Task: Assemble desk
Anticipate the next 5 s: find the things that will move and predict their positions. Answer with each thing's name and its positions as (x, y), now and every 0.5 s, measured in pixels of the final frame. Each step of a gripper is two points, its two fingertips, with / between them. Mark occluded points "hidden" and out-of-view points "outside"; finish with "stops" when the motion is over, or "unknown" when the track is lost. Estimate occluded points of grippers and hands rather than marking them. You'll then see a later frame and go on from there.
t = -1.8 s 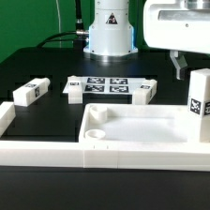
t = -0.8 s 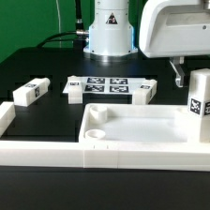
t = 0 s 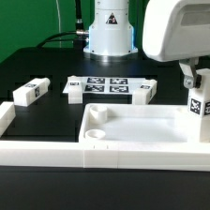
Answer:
gripper: (196, 86)/outside (198, 86)/outside (193, 85)/outside (193, 84)/outside (193, 84)/outside (198, 84)/outside (189, 83)/outside (185, 86)/outside (186, 88)/outside (189, 89)/outside (198, 88)/outside

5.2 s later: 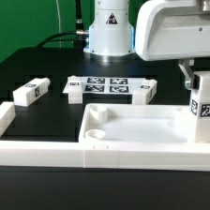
white desk leg: (201, 107) (200, 106) (199, 106) (200, 107) (201, 107) (201, 107) (201, 107) (201, 107) (201, 107) (201, 106) (189, 106)
white desk top: (146, 128) (145, 128) (145, 128) (145, 128) (145, 128) (145, 128) (145, 128) (145, 128) (146, 128) (144, 127) (136, 123)
gripper: (197, 87)/outside (193, 86)/outside (194, 85)/outside (186, 84)/outside (185, 87)/outside (190, 85)/outside (191, 89)/outside (200, 88)/outside (198, 88)/outside (195, 87)/outside (181, 85)/(203, 88)

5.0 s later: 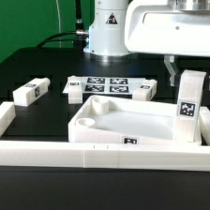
gripper: (181, 85)/(203, 88) (170, 84)/outside (171, 59)/outside (172, 60)/outside (148, 58)/(186, 60) (141, 61)/(177, 63) (128, 84)/(158, 88) (123, 82)/(155, 85) (119, 81)/(150, 85) (121, 80)/(151, 85) (132, 88)/(160, 93)

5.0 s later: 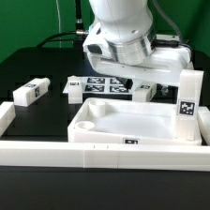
white desk leg: (144, 92) (144, 92) (144, 92) hidden hidden (144, 90) (146, 72) (144, 80) (143, 68) (138, 74) (133, 64)
gripper: (132, 88)/(160, 93) (127, 90)/(156, 93) (125, 88)/(154, 90) (127, 92)/(156, 95) (131, 95)/(153, 97) (134, 94)/(147, 95) (136, 73)/(150, 73) (133, 80)/(148, 79) (132, 61)/(149, 59) (123, 67)/(140, 65) (119, 44)/(139, 41)

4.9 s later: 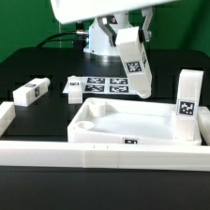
white desk leg: (134, 62) (126, 70) (97, 70) (82, 75) (78, 76) (76, 78) (76, 79) (78, 81) (83, 84) (85, 87) (86, 89)
gripper: (120, 43)/(140, 39) (109, 49)/(129, 47) (80, 47)/(100, 46) (73, 52)/(92, 52) (68, 50)/(88, 52) (70, 52)/(90, 53) (68, 54)/(87, 55) (68, 54)/(87, 55) (75, 59)/(94, 60) (77, 60)/(95, 62) (77, 64)/(96, 65)

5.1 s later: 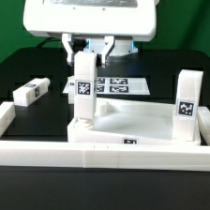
white desk leg: (187, 106) (187, 103) (187, 103) (187, 103) (187, 103) (187, 103) (187, 103) (188, 103) (190, 103) (193, 103) (196, 102)
white desk top: (135, 124) (133, 124) (133, 124) (133, 124) (133, 124) (133, 124) (133, 124) (134, 124) (136, 124) (138, 124) (140, 123)
white desk leg: (86, 90) (85, 93) (87, 93) (87, 93) (87, 93) (87, 93) (87, 93) (88, 93) (89, 93) (90, 93) (92, 93)
gripper: (77, 65)/(96, 66) (77, 68)/(96, 70) (67, 66)/(104, 69) (62, 56)/(105, 58) (65, 62)/(107, 64) (73, 68)/(114, 65) (70, 64)/(114, 64) (63, 72)/(104, 72) (73, 72)/(92, 72) (76, 72)/(94, 73) (85, 72)/(98, 74)

